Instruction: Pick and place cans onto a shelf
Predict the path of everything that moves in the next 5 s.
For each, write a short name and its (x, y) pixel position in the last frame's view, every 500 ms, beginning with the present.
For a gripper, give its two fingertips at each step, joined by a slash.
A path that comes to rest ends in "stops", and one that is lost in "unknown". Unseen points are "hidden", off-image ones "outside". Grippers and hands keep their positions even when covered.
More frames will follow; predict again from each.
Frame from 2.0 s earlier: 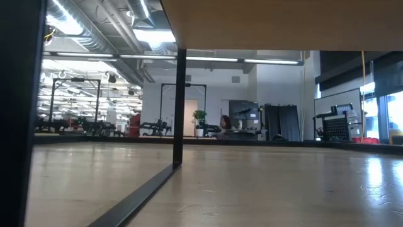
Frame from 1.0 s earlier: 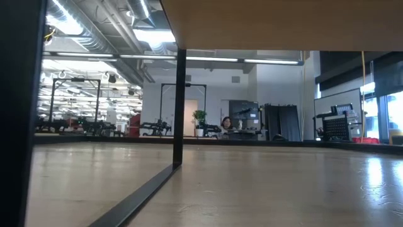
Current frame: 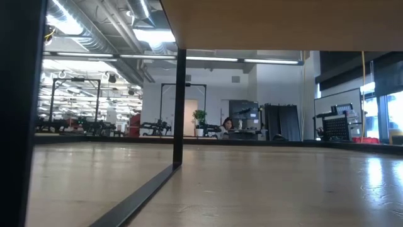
left gripper: outside (83, 0)/(63, 24) (98, 24)/(69, 52) (100, 46)/(72, 67) (99, 56)/(74, 76) (96, 55)/(77, 73) (93, 55)/(77, 73) (93, 59)/(74, 77) (92, 62)/(72, 81) (90, 61)/(74, 80) (88, 60)/(74, 79)
right gripper: outside (277, 34)/(290, 54) (278, 50)/(293, 73) (277, 66)/(296, 86) (285, 84)/(302, 100) (297, 106)/(304, 97) (301, 117)/(308, 102) (300, 119)/(309, 104) (299, 116)/(310, 102) (301, 80)/(313, 78) (310, 48)/(321, 57)

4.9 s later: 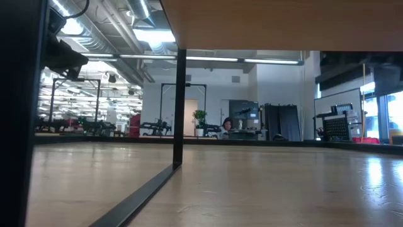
left gripper: (88, 60)/(74, 79) (88, 60)/(74, 79) (88, 59)/(74, 78) (84, 55)/(76, 77) (84, 52)/(77, 73) (84, 55)/(77, 73) (84, 57)/(77, 73) (92, 64)/(78, 73) (91, 53)/(82, 70) (92, 48)/(83, 68) (93, 49)/(83, 67)
right gripper: (310, 49)/(321, 58) (310, 45)/(322, 54) (311, 42)/(322, 49) stops

